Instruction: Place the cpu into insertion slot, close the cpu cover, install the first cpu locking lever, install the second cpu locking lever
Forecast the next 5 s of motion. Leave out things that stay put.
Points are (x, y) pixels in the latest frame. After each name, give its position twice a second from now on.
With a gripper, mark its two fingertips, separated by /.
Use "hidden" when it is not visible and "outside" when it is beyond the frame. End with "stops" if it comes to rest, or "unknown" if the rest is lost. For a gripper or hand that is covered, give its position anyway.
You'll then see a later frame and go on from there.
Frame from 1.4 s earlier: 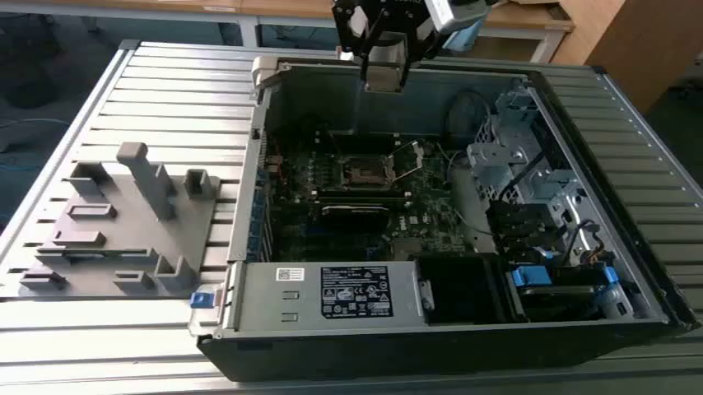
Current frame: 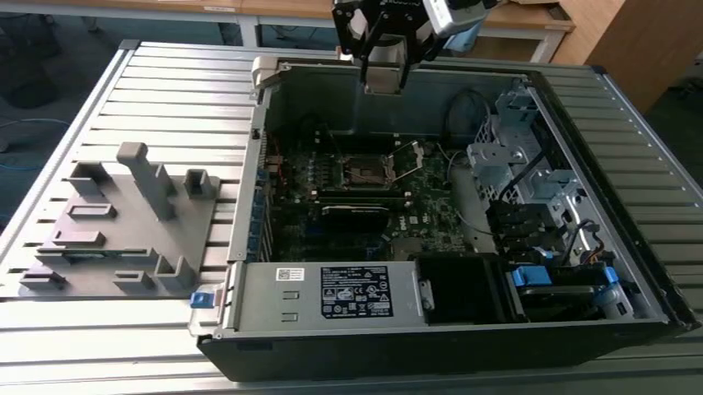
square silver CPU: (382, 81) (382, 82) (382, 83) (382, 84) (382, 87) (382, 90) (382, 94) (382, 95) (381, 98) stops
gripper: (398, 85)/(364, 83) (397, 85)/(364, 84) (397, 86)/(364, 85) (397, 88)/(364, 87) (397, 89)/(364, 88) (396, 92)/(364, 91) (397, 95)/(364, 94) (397, 97)/(364, 96) (397, 100)/(365, 99) stops

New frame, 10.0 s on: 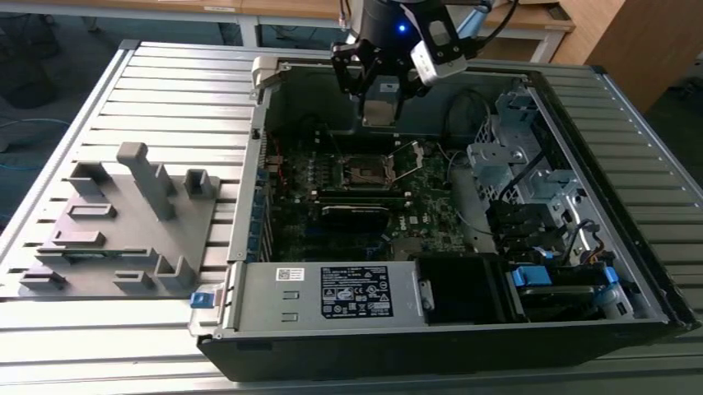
square silver CPU: (379, 114) (379, 115) (378, 116) (378, 118) (378, 119) (378, 121) (378, 121) (377, 122) (377, 125) (376, 128) (376, 132)
gripper: (394, 116)/(363, 115) (394, 117)/(363, 116) (394, 117)/(363, 116) (393, 119)/(363, 118) (393, 119)/(363, 119) (393, 122)/(362, 121) (393, 122)/(362, 121) (392, 123)/(362, 122) (392, 126)/(362, 126) (391, 130)/(362, 129) (390, 134)/(361, 133)

